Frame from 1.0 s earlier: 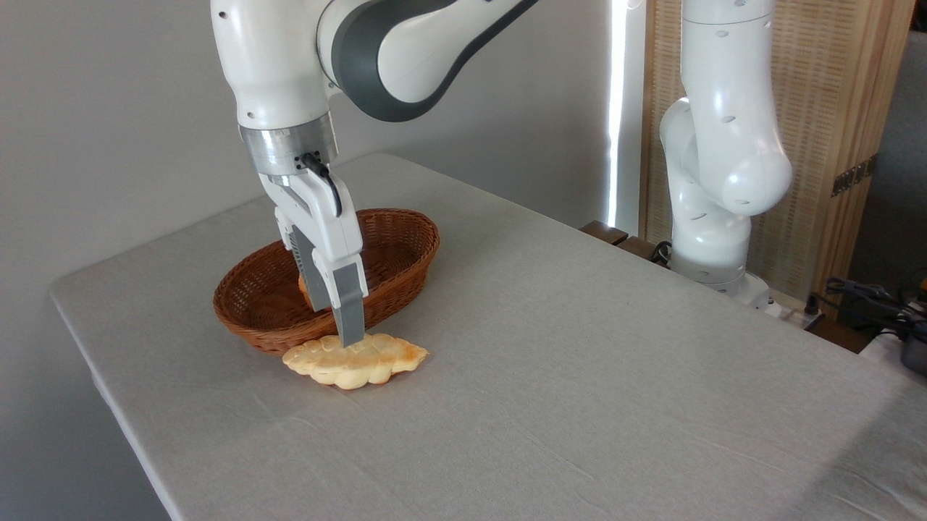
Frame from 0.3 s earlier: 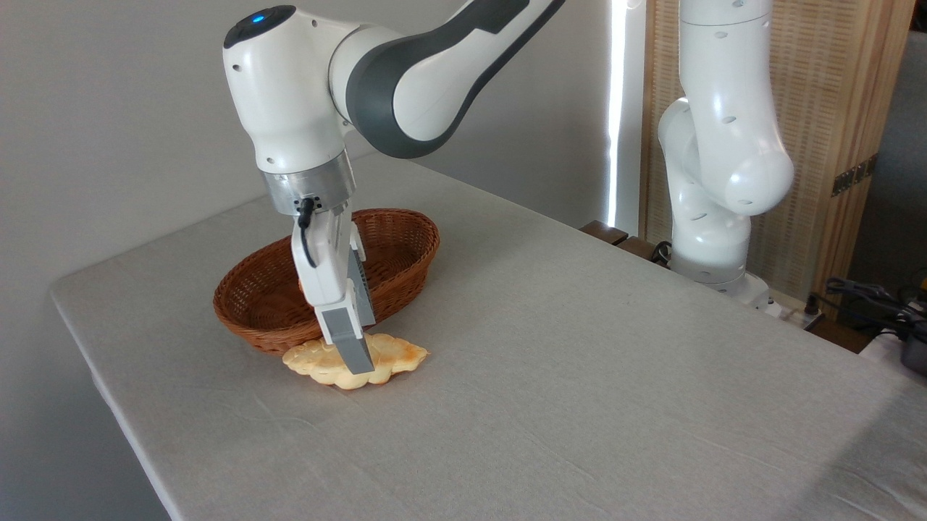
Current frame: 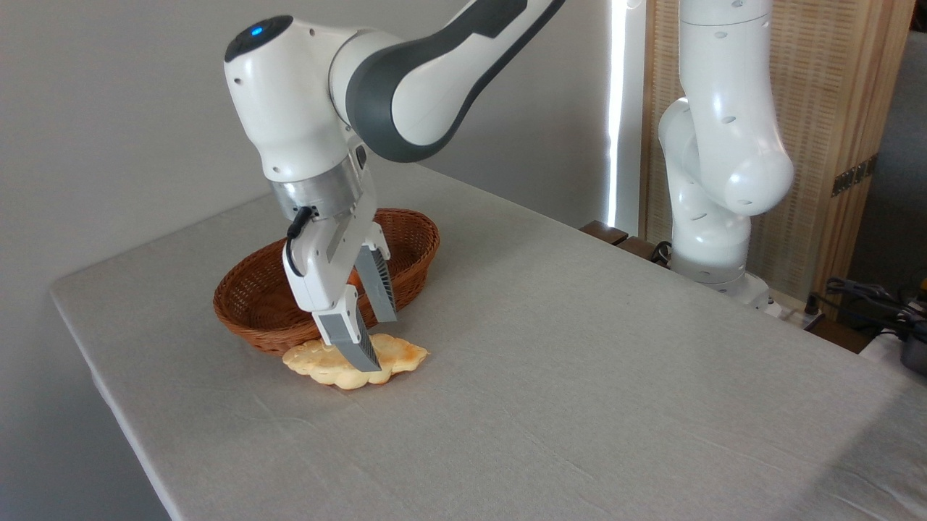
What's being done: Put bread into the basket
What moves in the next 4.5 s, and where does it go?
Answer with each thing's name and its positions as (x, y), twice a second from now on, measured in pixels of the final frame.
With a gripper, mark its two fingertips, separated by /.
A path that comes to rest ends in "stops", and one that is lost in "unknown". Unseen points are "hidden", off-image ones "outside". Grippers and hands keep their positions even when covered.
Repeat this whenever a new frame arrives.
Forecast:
pale croissant: (355, 360) (355, 360) (355, 360) (353, 359) (342, 271) (329, 227) (331, 234) (336, 239) (358, 247) (358, 247)
robot gripper: (371, 370)/(388, 321) (368, 384)/(388, 334) (369, 392)/(390, 337) (377, 375)/(385, 349) (366, 288)/(375, 262) (356, 237)/(353, 219) (361, 248)/(356, 225) (361, 257)/(353, 223) (363, 279)/(346, 236) (388, 324)/(353, 282)

